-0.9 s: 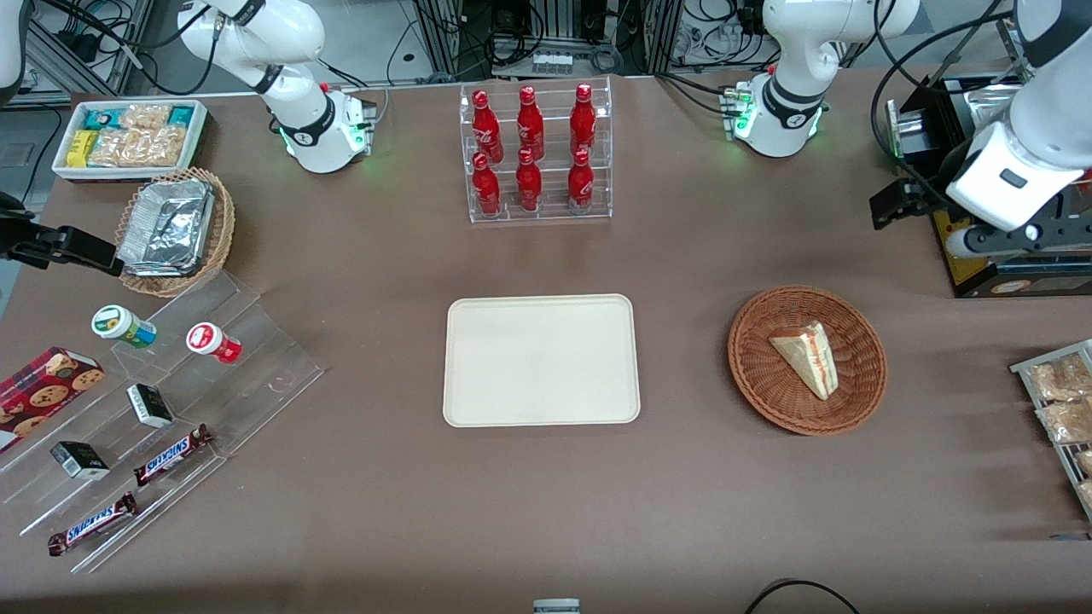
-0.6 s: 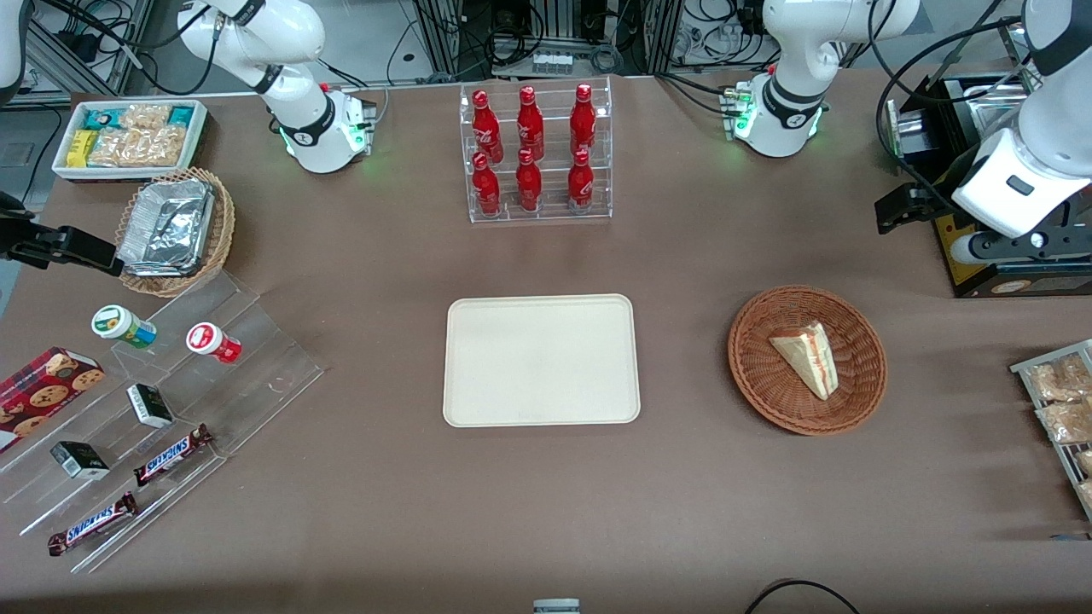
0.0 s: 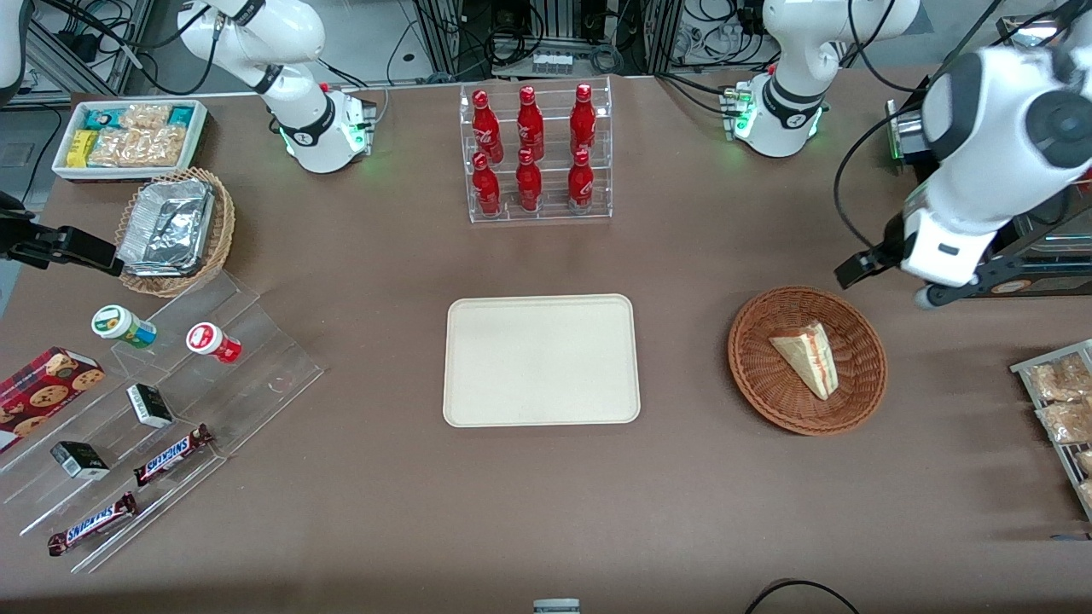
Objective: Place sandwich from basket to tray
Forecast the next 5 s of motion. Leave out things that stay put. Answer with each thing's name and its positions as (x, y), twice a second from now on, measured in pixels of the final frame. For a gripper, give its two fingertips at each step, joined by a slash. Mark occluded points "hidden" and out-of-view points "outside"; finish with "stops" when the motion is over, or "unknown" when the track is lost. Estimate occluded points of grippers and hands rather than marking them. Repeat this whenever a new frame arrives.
triangular sandwich: (809, 358) (809, 358) (809, 358) (809, 358) (809, 361) (802, 360) (709, 369) (620, 367) (587, 365) (573, 363) (573, 363)
gripper: (844, 284)/(895, 262) (820, 310)/(862, 287) (804, 343)/(840, 319) (795, 353)/(827, 331) (804, 350)/(815, 342) (803, 344)/(811, 341) (705, 340)/(715, 339) (620, 344)/(629, 345) (574, 346)/(582, 346) (568, 346)/(581, 346) (551, 355)/(596, 354)

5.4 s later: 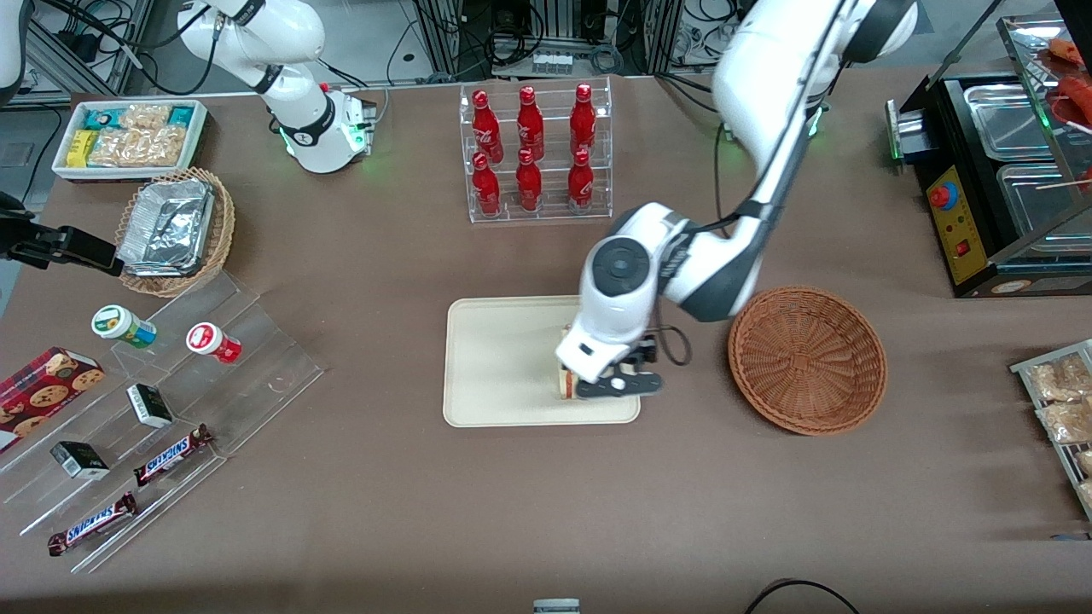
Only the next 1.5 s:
gripper: (584, 373)/(635, 368) (685, 383)/(741, 379) (771, 360)/(831, 356) (832, 315)/(897, 312)

